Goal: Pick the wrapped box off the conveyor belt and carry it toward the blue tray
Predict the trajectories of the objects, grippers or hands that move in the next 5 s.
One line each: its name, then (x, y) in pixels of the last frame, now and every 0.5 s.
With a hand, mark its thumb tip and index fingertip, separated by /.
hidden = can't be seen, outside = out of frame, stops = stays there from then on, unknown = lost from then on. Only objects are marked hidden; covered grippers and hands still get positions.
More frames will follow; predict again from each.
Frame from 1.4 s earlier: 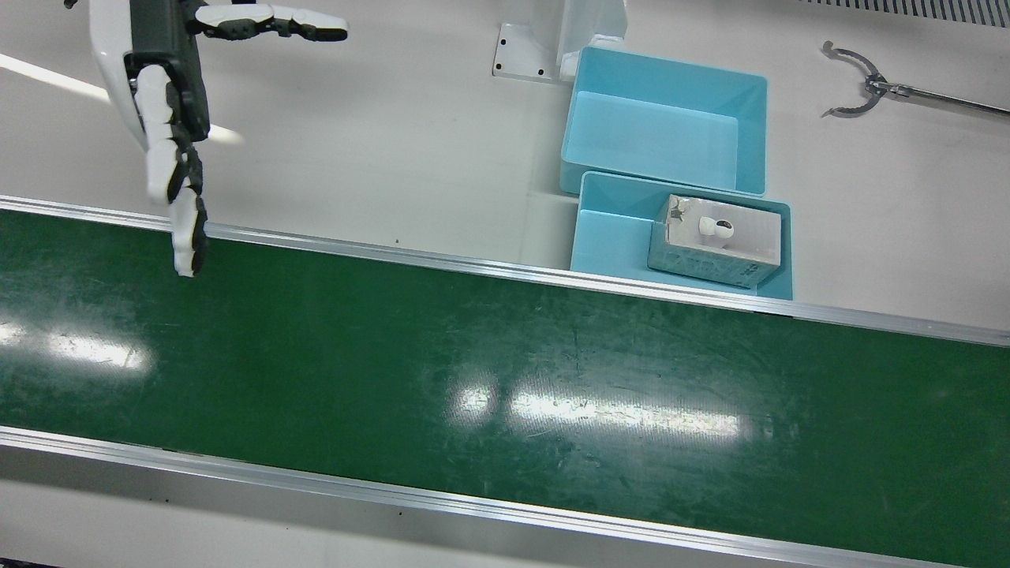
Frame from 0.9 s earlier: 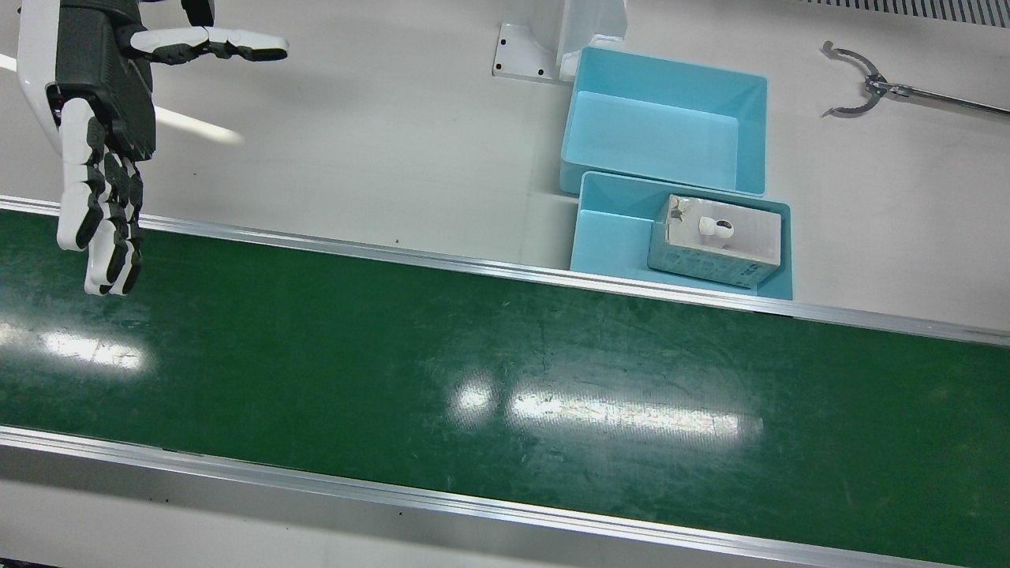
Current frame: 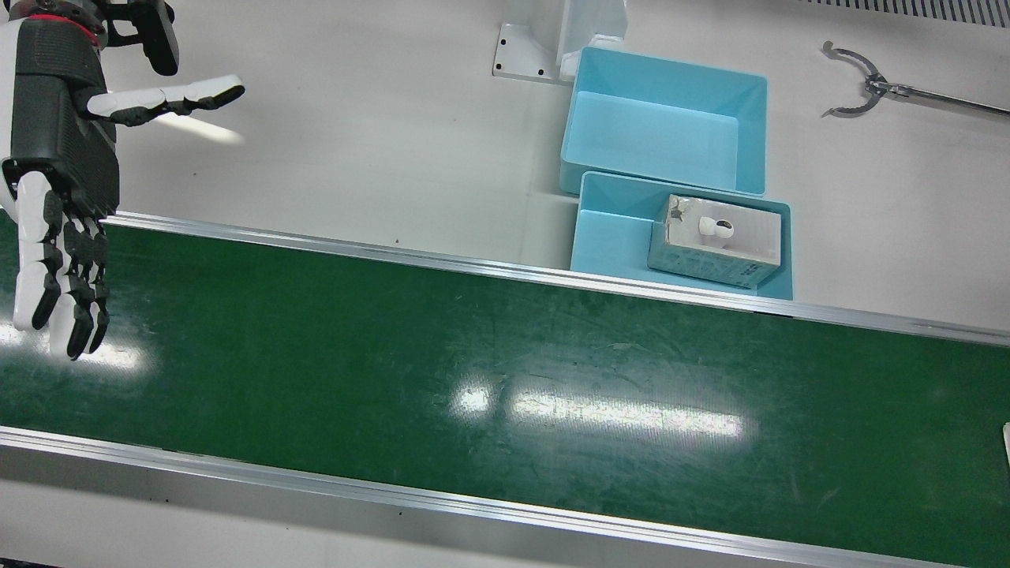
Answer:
white plastic-wrapped box: (1008, 447) (1002, 449) (995, 451) (985, 450) (969, 444) (949, 438) (923, 432) (895, 427) (868, 423) (838, 418) (804, 413)
five-fingered robot hand: (241, 87)/(30, 327) (257, 112)/(66, 359) (273, 137)/(101, 391) (278, 150)/(120, 408) (266, 141)/(112, 402) (268, 146)/(121, 405) (284, 162)/(144, 419) (284, 161)/(139, 423) (284, 160)/(135, 427) (290, 160)/(142, 428) (306, 162)/(167, 423)

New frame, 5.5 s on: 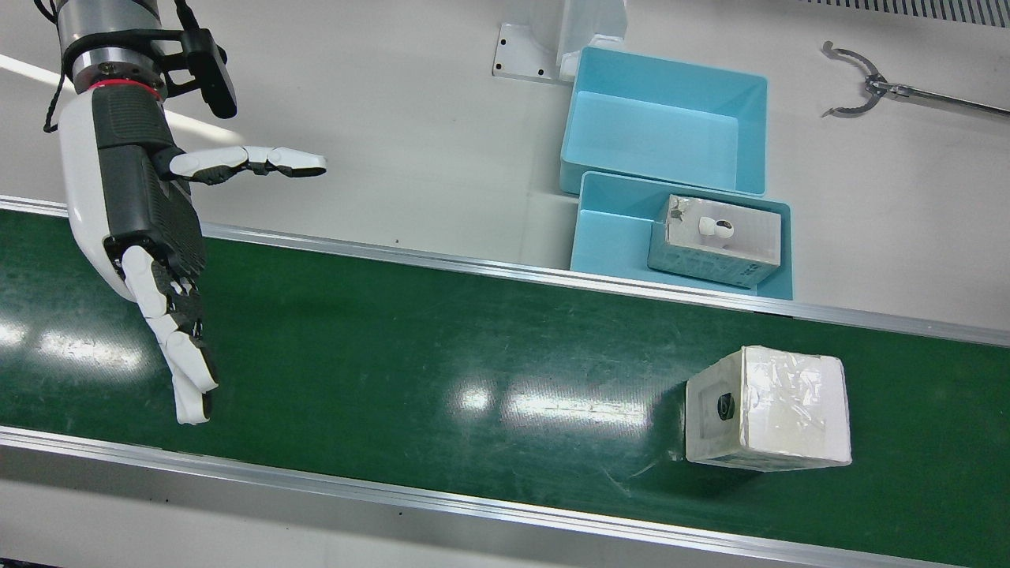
white plastic-wrapped box: (767, 409) (733, 404) (698, 399) (666, 394) (632, 389) (598, 385) (564, 380) (530, 375) (494, 371) (457, 366) (423, 362)
five-fingered robot hand: (324, 164)/(194, 418) (330, 175)/(206, 429) (336, 186)/(217, 440) (340, 197)/(226, 444) (346, 210)/(238, 446) (357, 221)/(255, 447) (367, 233)/(272, 449) (375, 242)/(284, 451) (377, 248)/(287, 456) (379, 255)/(291, 461) (381, 261)/(294, 464)

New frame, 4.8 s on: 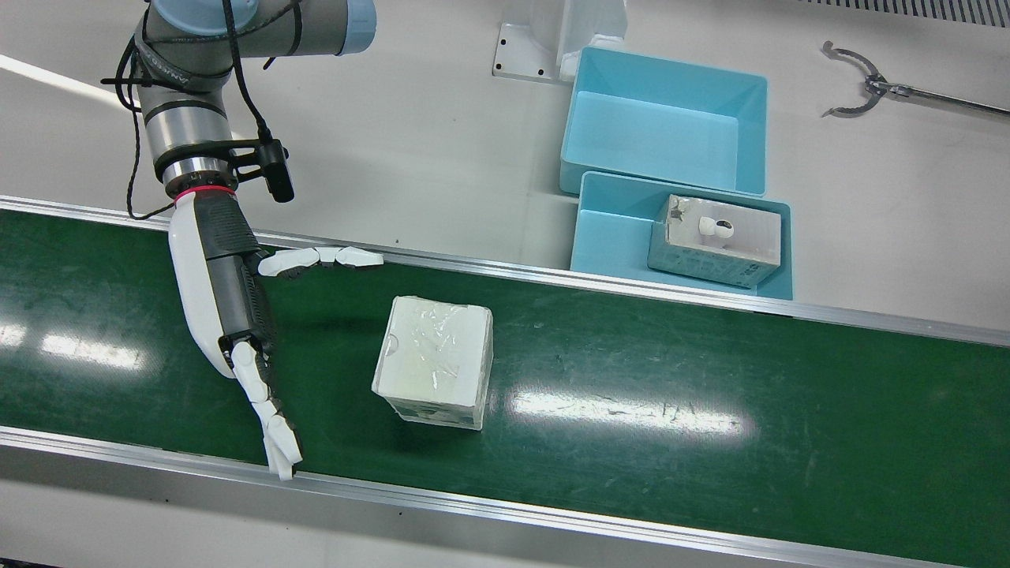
white plastic-wrapped box: (434, 363) (404, 359) (373, 354) (343, 350) (342, 317) (350, 276) (421, 216) (540, 141) (601, 122) (643, 121) (686, 120)
five-fingered robot hand: (380, 259)/(294, 464) (382, 265)/(295, 465) (381, 275)/(311, 456) (379, 285)/(332, 444) (378, 252)/(334, 396) (377, 208)/(332, 339) (443, 145)/(406, 266) (559, 67)/(537, 182) (618, 54)/(603, 158) (659, 62)/(649, 153) (700, 69)/(695, 147)

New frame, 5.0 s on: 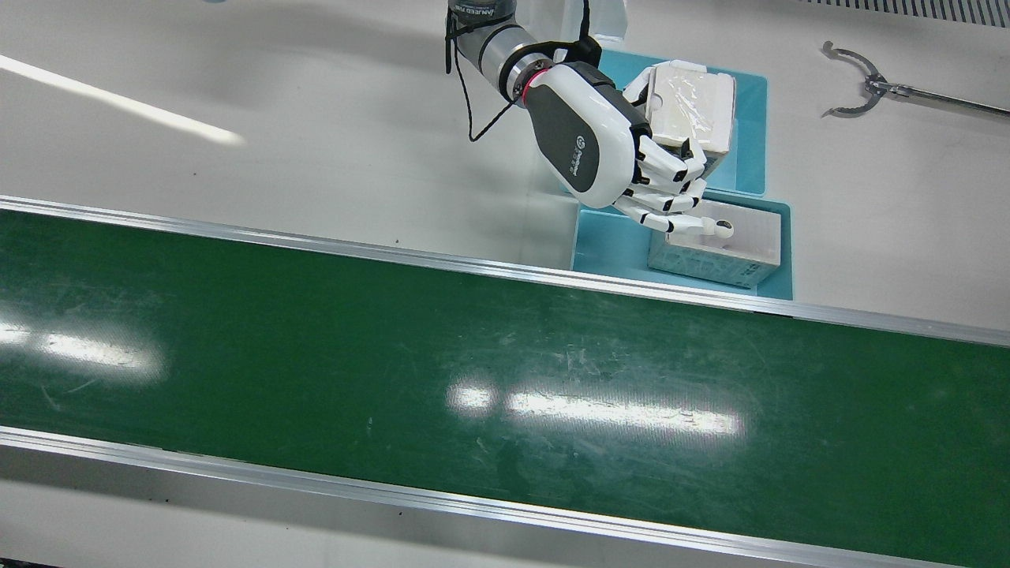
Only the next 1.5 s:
white plastic-wrapped box: (688, 120) (698, 184) (705, 237) (700, 239)
five-fingered robot hand: (702, 69)/(698, 147) (705, 92)/(716, 175) (707, 111)/(731, 198) (704, 113)/(735, 191)

